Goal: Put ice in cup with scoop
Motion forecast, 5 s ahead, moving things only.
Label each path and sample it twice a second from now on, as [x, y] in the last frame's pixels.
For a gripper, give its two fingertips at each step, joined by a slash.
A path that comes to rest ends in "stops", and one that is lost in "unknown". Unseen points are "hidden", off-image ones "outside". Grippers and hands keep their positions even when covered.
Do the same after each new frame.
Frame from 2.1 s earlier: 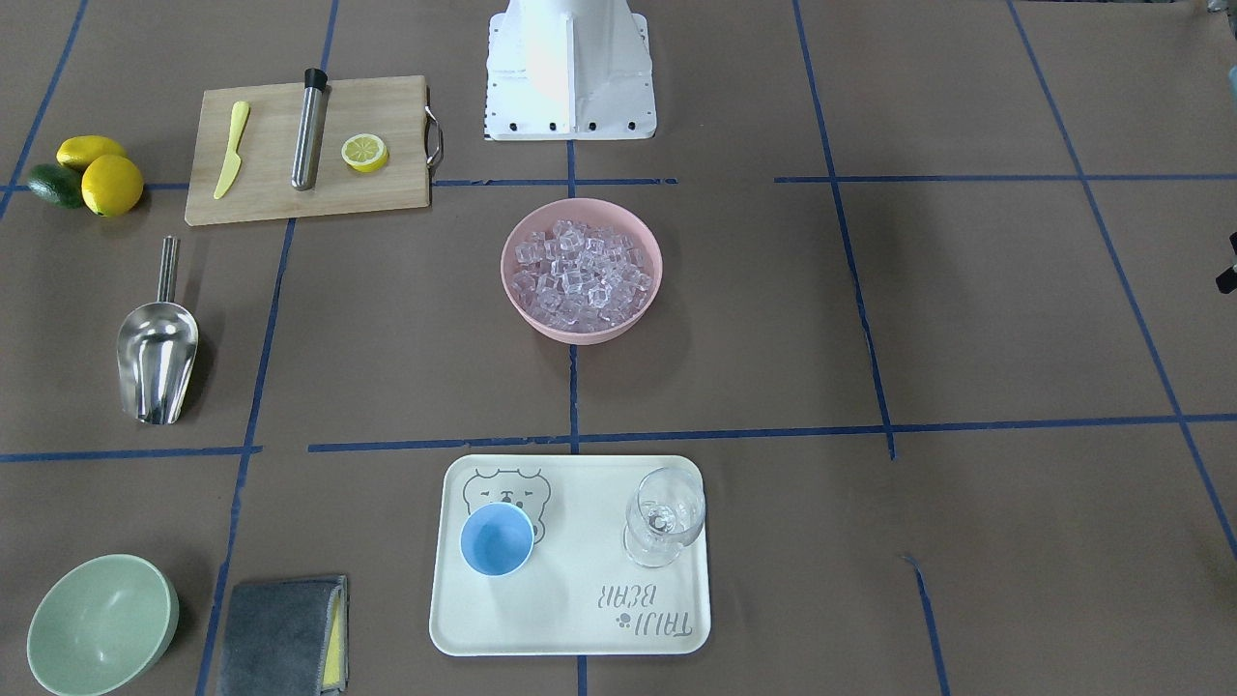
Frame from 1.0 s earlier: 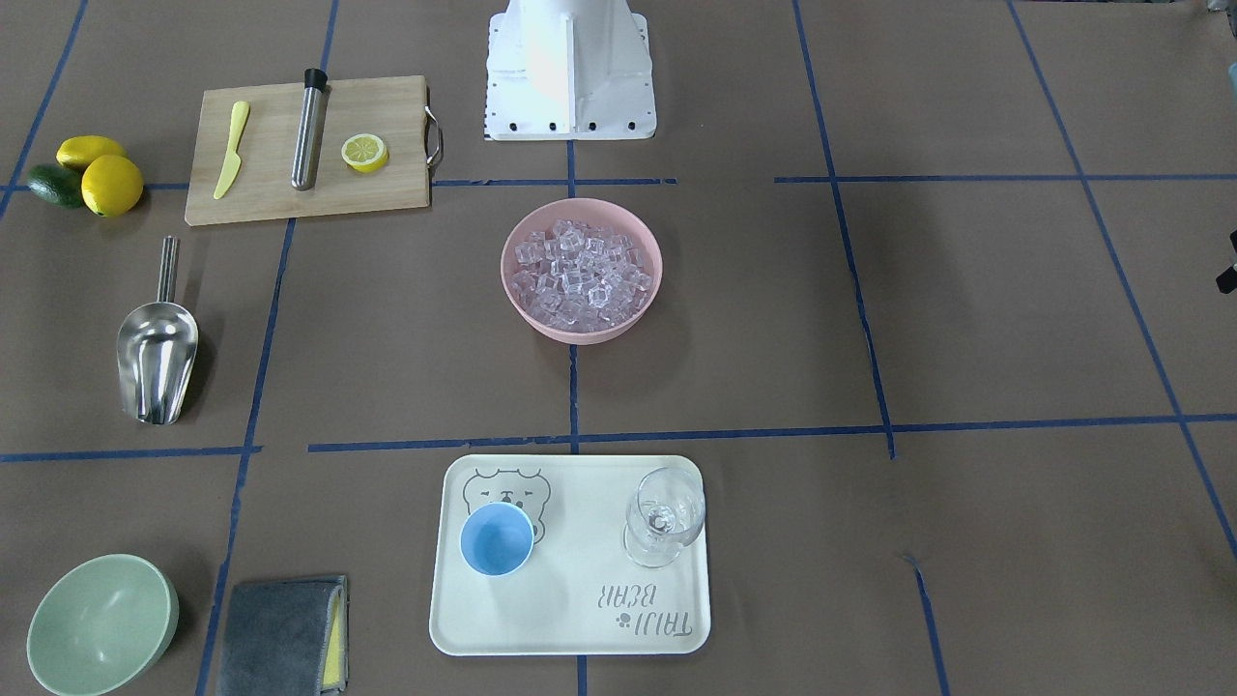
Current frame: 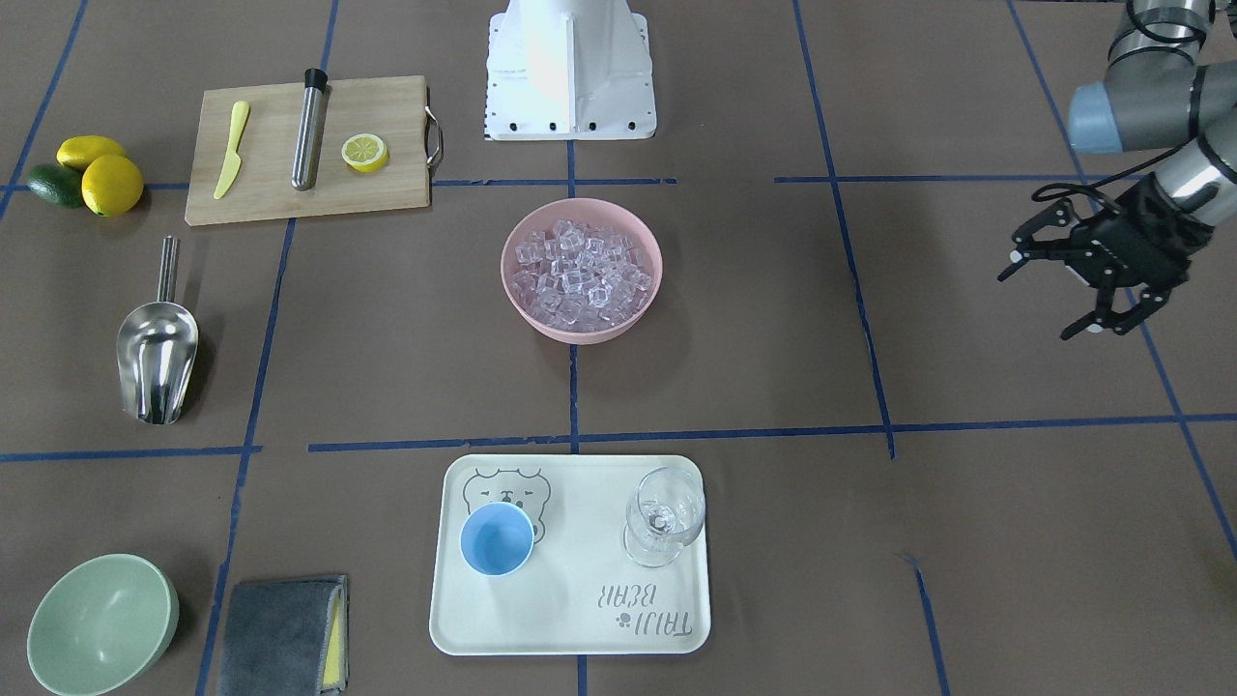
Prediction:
metal scoop: [158, 346] [158, 346] [158, 346] [158, 346] [158, 346] [185, 328] [219, 304] [284, 278] [375, 252] [435, 236] [491, 222]
robot's left gripper: [1059, 331]/[1000, 278] [811, 322]/[785, 259] [707, 310]/[690, 251] [701, 310]/[685, 251] [700, 310]/[684, 251] [702, 313]/[685, 254] [696, 322]/[680, 263] [681, 334]/[669, 276] stops
robot's right gripper: outside [66, 241]/outside [124, 239]/[51, 254] [186, 251]/[117, 256] [204, 268]/[137, 271] [194, 269]/[177, 271] [197, 230]/[181, 236] [269, 204]/[253, 213] [314, 173]/[300, 186] [356, 169]/[345, 182] [389, 161]/[381, 175]

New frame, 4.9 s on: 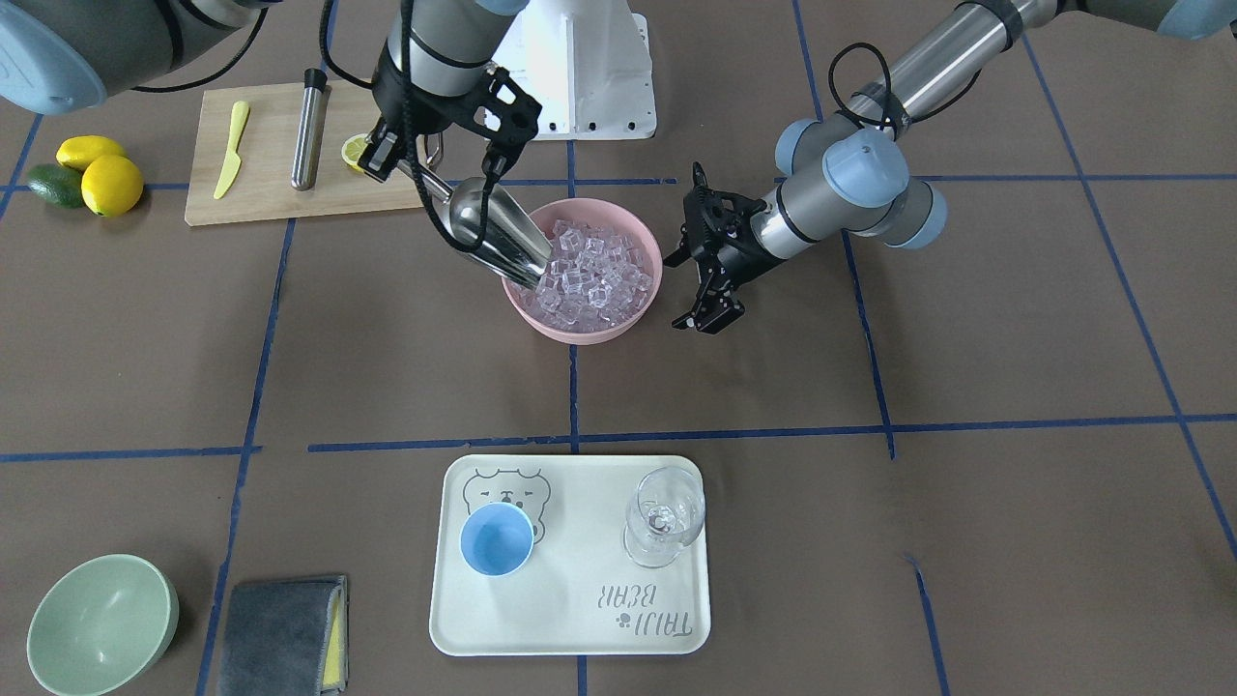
metal scoop: [489, 222] [504, 219] [518, 217] [534, 228] [549, 240] [561, 249] [570, 255] stops
portion of clear ice cubes: [580, 273] [580, 273] [580, 273] [588, 276] [595, 279] stops
robot's right gripper: [386, 161]/[377, 175] [406, 152]/[400, 166] [427, 155]/[422, 169] [448, 177]/[443, 190] [456, 192]/[450, 206] [462, 203]/[455, 216] [472, 212]/[464, 224] [478, 220]/[470, 232] [478, 217]/[469, 229] [484, 225]/[475, 237] [488, 220]/[479, 231]

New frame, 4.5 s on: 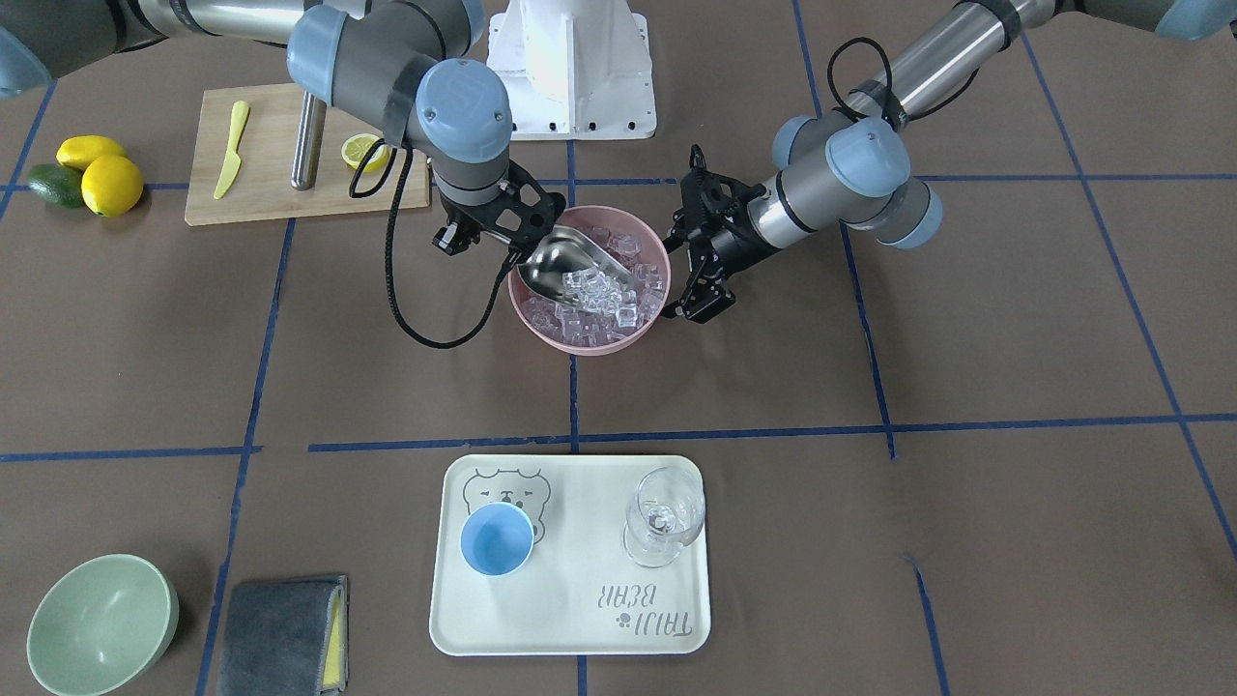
metal scoop: [568, 263] [567, 260] [565, 258] [567, 251] [553, 257] [527, 272] [493, 313] [445, 401] [434, 446] [439, 462] [442, 461]
portion of clear ice cubes: [597, 290] [594, 287] [590, 285] [590, 278] [574, 285] [550, 303] [515, 348] [463, 440] [452, 487] [464, 508] [481, 520]
robot's left gripper: [663, 317]/[655, 259] [663, 316]/[655, 258] [663, 316]/[656, 258] [665, 316]/[657, 258] [666, 315]/[659, 256] [672, 318]/[664, 258] [692, 326]/[682, 265] stops
robot's right gripper: [484, 225]/[475, 237] [488, 219]/[479, 231] [495, 209]/[486, 219] [501, 195]/[492, 206] [499, 185]/[490, 196] [495, 189]/[485, 200] [431, 251]/[418, 261] [394, 323]/[379, 332] [390, 358]/[374, 367] stops

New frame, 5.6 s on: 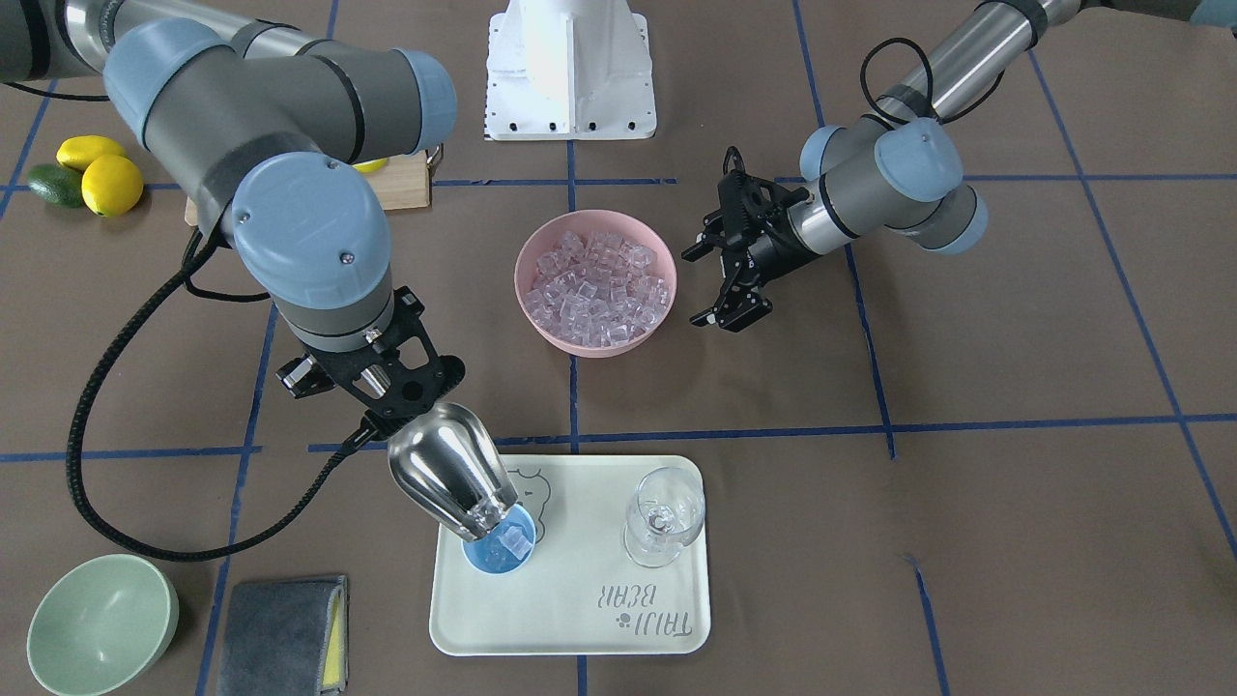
metal scoop: [445, 460] [394, 439] [343, 417] [290, 396] [234, 374] [178, 352] [174, 333] stops
robot's left gripper: [695, 325]/[685, 264] [694, 325]/[684, 264] [698, 328]/[688, 267] [727, 342]/[713, 280] [772, 359]/[752, 295] [820, 368]/[794, 301] [857, 377]/[825, 311] [869, 379]/[833, 314] [945, 399]/[896, 337] [1144, 374]/[1068, 333] outside/[1201, 298]
robot's right gripper: [372, 359]/[357, 370] [355, 353]/[339, 365] [299, 344]/[283, 357] [196, 290]/[178, 299] [174, 283]/[155, 286] [215, 268]/[200, 268] [211, 256]/[196, 256] [219, 254]/[205, 254] [226, 251]/[173, 250] [85, 280]/[10, 280] outside

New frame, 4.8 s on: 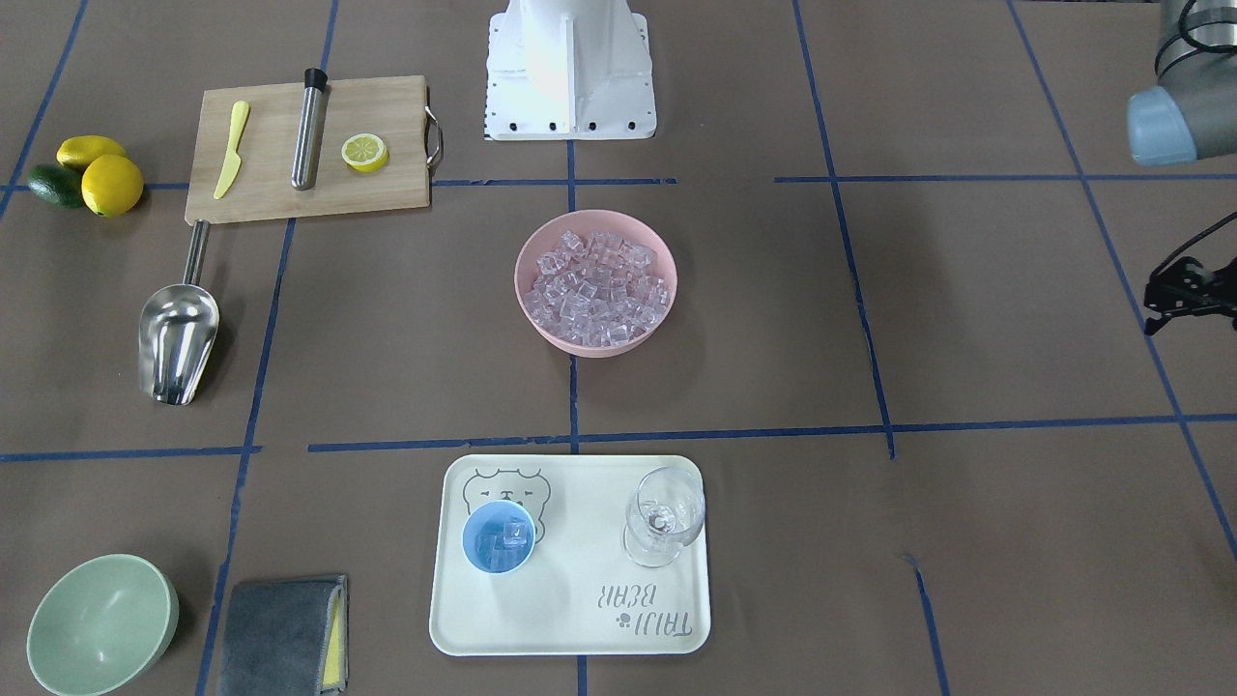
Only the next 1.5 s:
robot's left gripper: outside/[1159, 321] outside/[1220, 269] outside/[1223, 250] outside/[1233, 242]

